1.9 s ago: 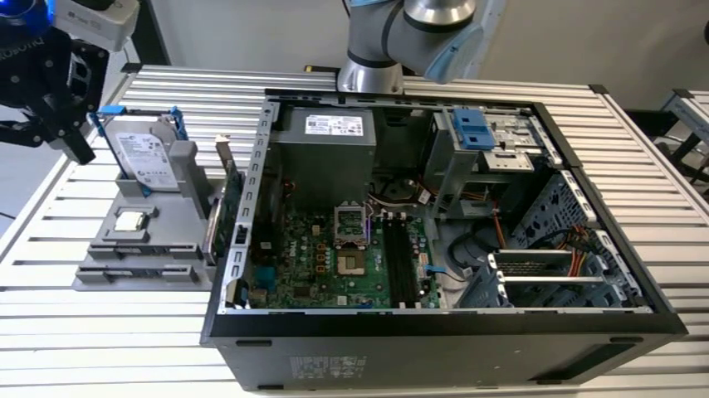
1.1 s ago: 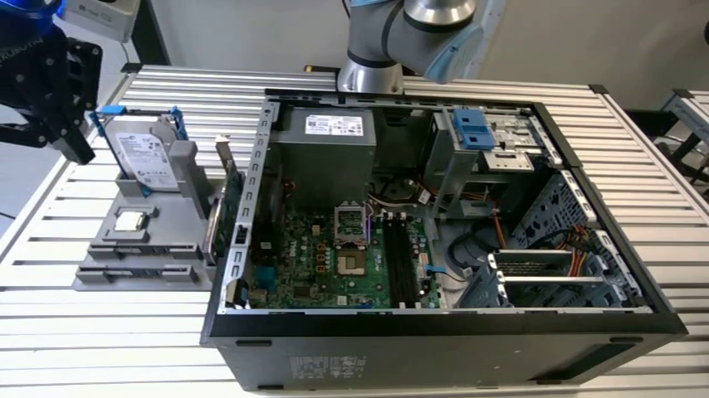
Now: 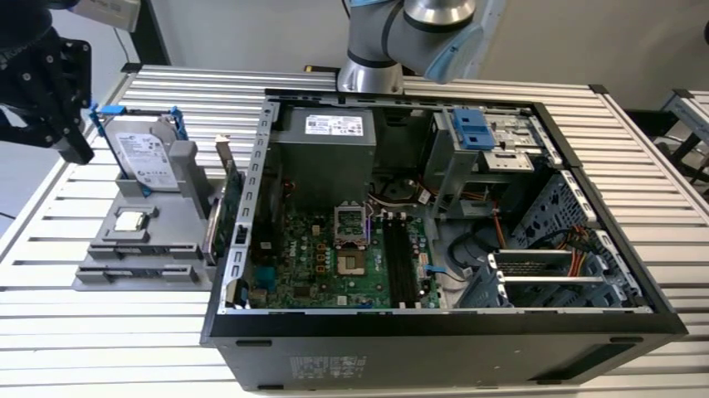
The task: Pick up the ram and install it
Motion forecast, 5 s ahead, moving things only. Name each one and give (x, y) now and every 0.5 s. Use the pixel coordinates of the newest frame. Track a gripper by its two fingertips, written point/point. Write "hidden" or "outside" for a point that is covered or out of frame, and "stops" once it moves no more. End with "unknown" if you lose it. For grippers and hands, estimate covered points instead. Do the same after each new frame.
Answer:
gripper: (81, 157)/(81, 157) (81, 157)/(81, 157) (80, 158)/(80, 158) (79, 158)/(79, 158) (80, 150)/(75, 163) (84, 119)/(60, 182) (87, 120)/(58, 183) (93, 123)/(57, 186) (97, 127)/(58, 190) (101, 132)/(64, 195) (105, 138)/(69, 200)

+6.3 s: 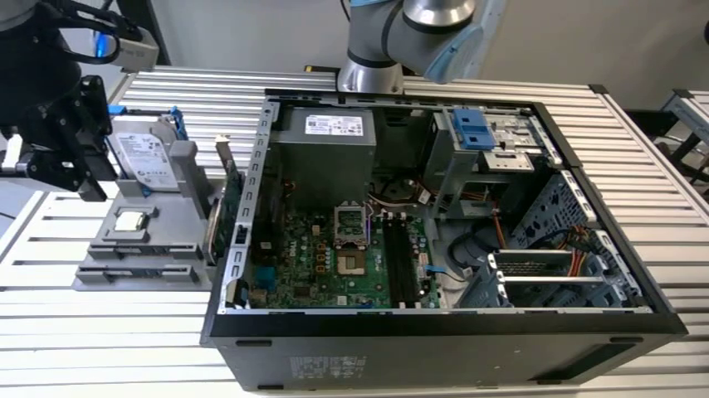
gripper: (112, 150)/(78, 213) (114, 155)/(82, 217) (116, 160)/(85, 221) (118, 164)/(87, 226) (121, 169)/(91, 231) (123, 174)/(94, 235) (124, 178)/(95, 239) (125, 184)/(96, 245) (126, 190)/(98, 251) (128, 195)/(101, 256) (128, 200)/(101, 261)

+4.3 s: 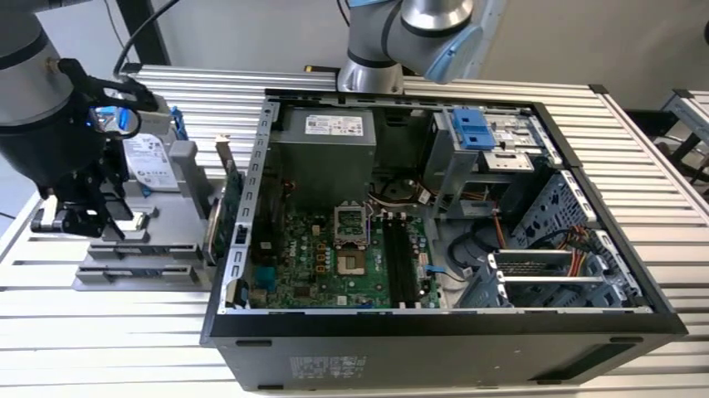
gripper: (128, 193)/(100, 254) (128, 198)/(101, 259) (129, 203)/(102, 263) (131, 208)/(105, 268) (133, 214)/(107, 274) (134, 220)/(109, 280) (137, 224)/(112, 284) (139, 228)/(115, 288) (141, 233)/(118, 292) (143, 236)/(121, 295) (145, 240)/(123, 298)

